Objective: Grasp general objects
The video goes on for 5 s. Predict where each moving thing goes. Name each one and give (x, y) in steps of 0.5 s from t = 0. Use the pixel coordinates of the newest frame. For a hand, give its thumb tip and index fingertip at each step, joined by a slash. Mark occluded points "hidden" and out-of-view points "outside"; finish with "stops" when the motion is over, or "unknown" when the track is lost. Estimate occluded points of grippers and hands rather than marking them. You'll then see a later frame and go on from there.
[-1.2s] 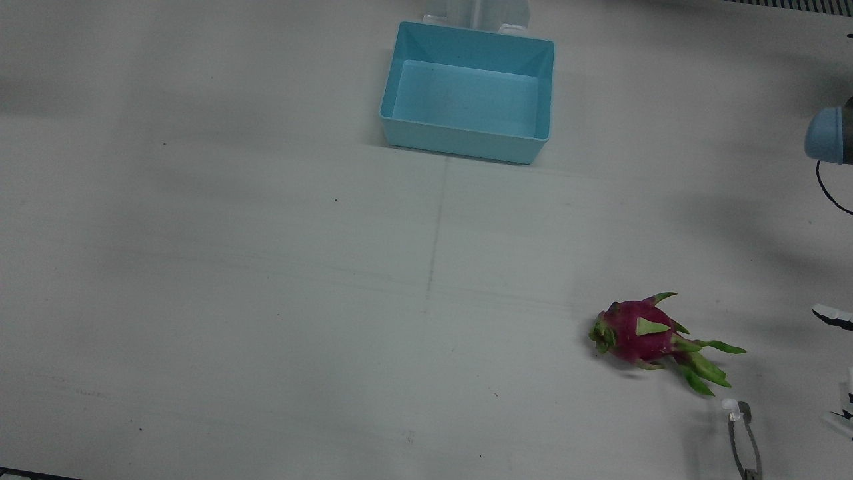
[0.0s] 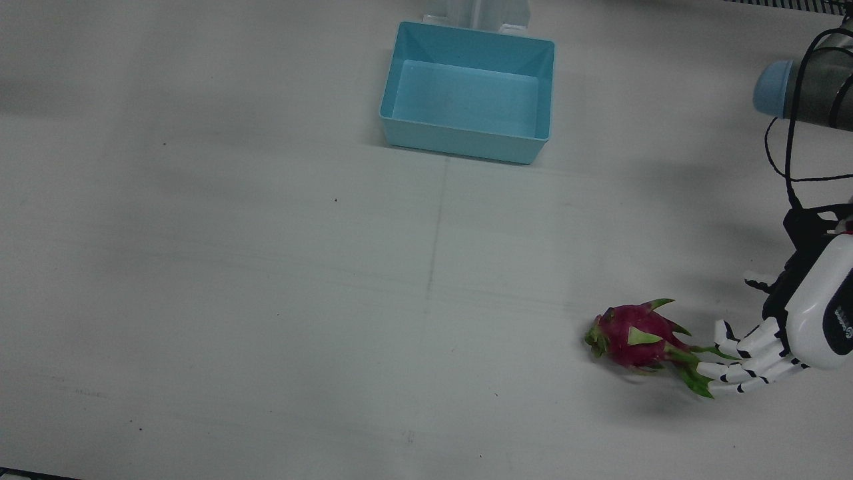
pink dragon fruit: (645, 341) (645, 341) (645, 341) (645, 341) (645, 341) (645, 341) (652, 336) (661, 331) (666, 323) (614, 286) (561, 249)
white robot hand: (746, 279)/(721, 323) (712, 274)/(688, 333) (677, 270)/(655, 344) (665, 272)/(643, 345) (656, 274)/(633, 345) (648, 277)/(624, 345) (645, 275)/(622, 341) (644, 272)/(621, 336) (640, 268)/(617, 328) (601, 235)/(562, 279) (562, 203)/(508, 231)

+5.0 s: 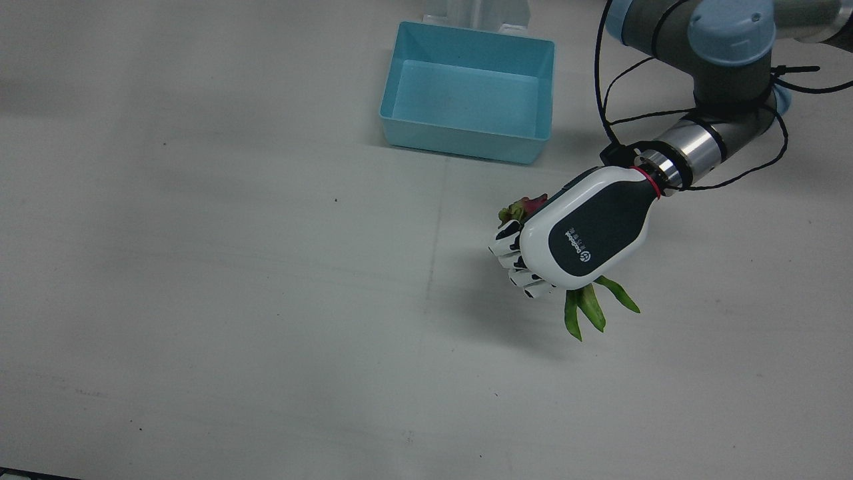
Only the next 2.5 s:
pink dragon fruit: (558, 247) (519, 181) (479, 116) (439, 50) (456, 38) (475, 27)
white robot hand: (560, 201)/(505, 228) (531, 140)/(468, 157) (503, 79)/(431, 86) (474, 18)/(395, 15) (490, 9)/(415, 7) (507, 3)/(438, 2)

